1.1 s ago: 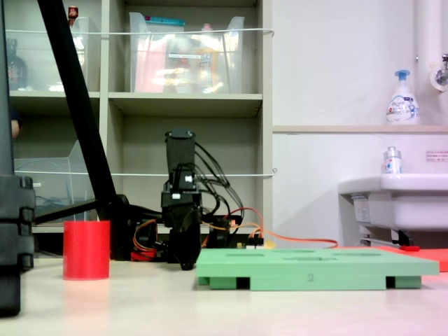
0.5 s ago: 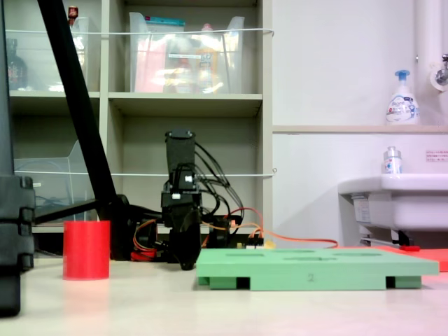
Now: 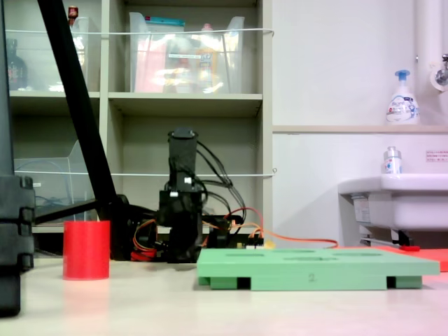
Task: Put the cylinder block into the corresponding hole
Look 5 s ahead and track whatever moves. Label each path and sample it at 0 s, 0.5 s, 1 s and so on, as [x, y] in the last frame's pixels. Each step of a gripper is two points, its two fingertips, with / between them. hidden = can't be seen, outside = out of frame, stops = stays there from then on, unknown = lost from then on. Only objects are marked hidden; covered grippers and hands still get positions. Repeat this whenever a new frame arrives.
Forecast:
red cylinder block: [87, 250] [87, 250] [87, 250] [87, 250] [87, 250] [83, 250] [97, 232] [145, 189] [211, 190] [288, 220] [300, 225]
black robot gripper: [176, 258]/[171, 258] [137, 197]/[132, 195] [127, 208]/[109, 204] [118, 218]/[86, 214] [103, 229]/[60, 227] [89, 234]/[53, 235] [109, 216]/[70, 219] [163, 171]/[114, 178] [233, 173]/[185, 179] [314, 205]/[274, 207] [323, 210]/[287, 212]

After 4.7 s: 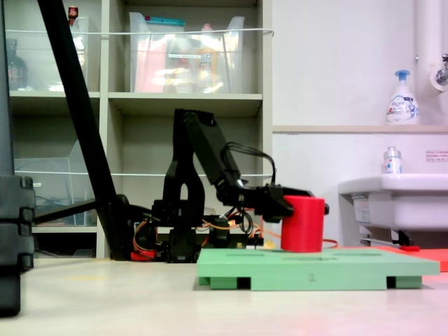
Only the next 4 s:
red cylinder block: [303, 224] [298, 226] [293, 237] [292, 246] stops
black robot gripper: [328, 209]/[292, 210] [320, 211]/[284, 214] [314, 225]/[278, 228] [306, 228]/[275, 234] [290, 194]/[275, 199] [246, 190]/[242, 192] [194, 240]/[189, 240] [184, 258]/[179, 258] [178, 269]/[174, 269]

